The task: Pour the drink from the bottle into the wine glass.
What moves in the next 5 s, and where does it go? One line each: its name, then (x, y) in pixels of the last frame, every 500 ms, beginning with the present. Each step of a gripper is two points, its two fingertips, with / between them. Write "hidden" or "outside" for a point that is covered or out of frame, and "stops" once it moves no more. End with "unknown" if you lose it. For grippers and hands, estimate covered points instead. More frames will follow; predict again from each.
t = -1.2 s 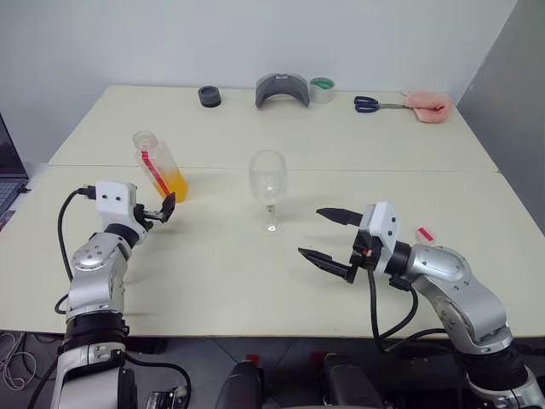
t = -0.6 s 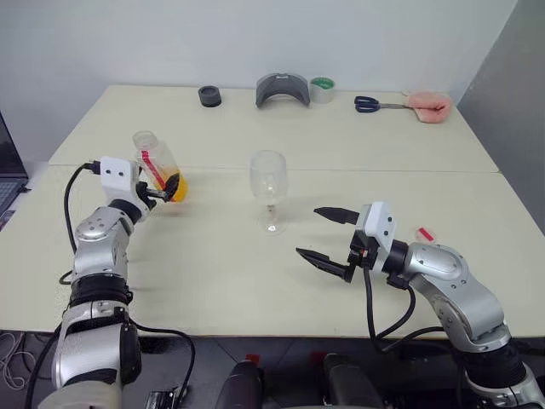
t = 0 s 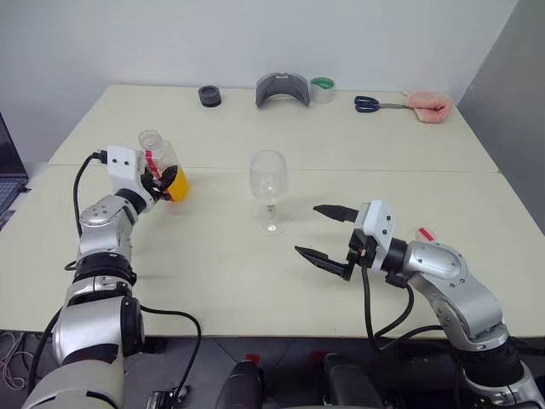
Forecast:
clear plastic bottle with red stripe: (164, 166) (208, 143) (229, 131) (230, 121) (232, 113) (231, 105) (230, 98) (229, 93) (227, 88) (225, 85) (224, 84)
left gripper: (146, 164)/(177, 165) (191, 136)/(221, 147) (225, 117)/(235, 144) (236, 106)/(232, 140) (240, 99)/(236, 132) (238, 90)/(237, 124) (237, 83)/(236, 117) (237, 77)/(236, 112) (235, 73)/(234, 108) (232, 71)/(232, 107) (232, 69)/(232, 105)
right gripper: (313, 208)/(295, 247) (326, 186)/(302, 223) (340, 173)/(316, 210) (342, 170)/(319, 208) (337, 174)/(314, 211) (332, 184)/(308, 221) (329, 186)/(304, 222) (328, 186)/(302, 220) stops

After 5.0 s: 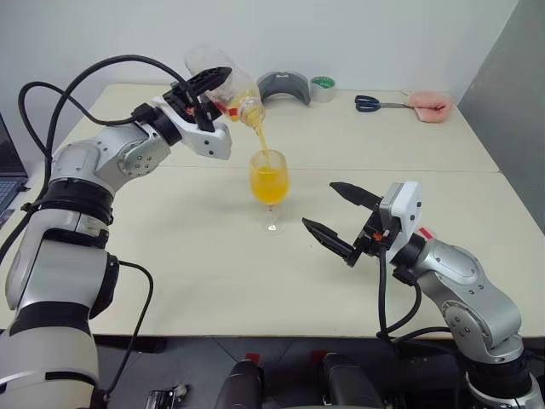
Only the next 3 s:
clear plastic bottle with red stripe: (224, 84) (237, 103) (205, 143) (183, 172) (181, 181) stops
left gripper: (232, 69)/(232, 105) (245, 86)/(243, 121) (197, 135)/(216, 149) (164, 167)/(196, 170) (157, 176)/(194, 180) (148, 185)/(198, 189) (145, 194)/(195, 198)
right gripper: (329, 183)/(301, 218) (329, 184)/(301, 219) (315, 193)/(292, 230) (296, 199)/(278, 241) (284, 199)/(267, 242) (298, 203)/(279, 242) (334, 216)/(310, 246)

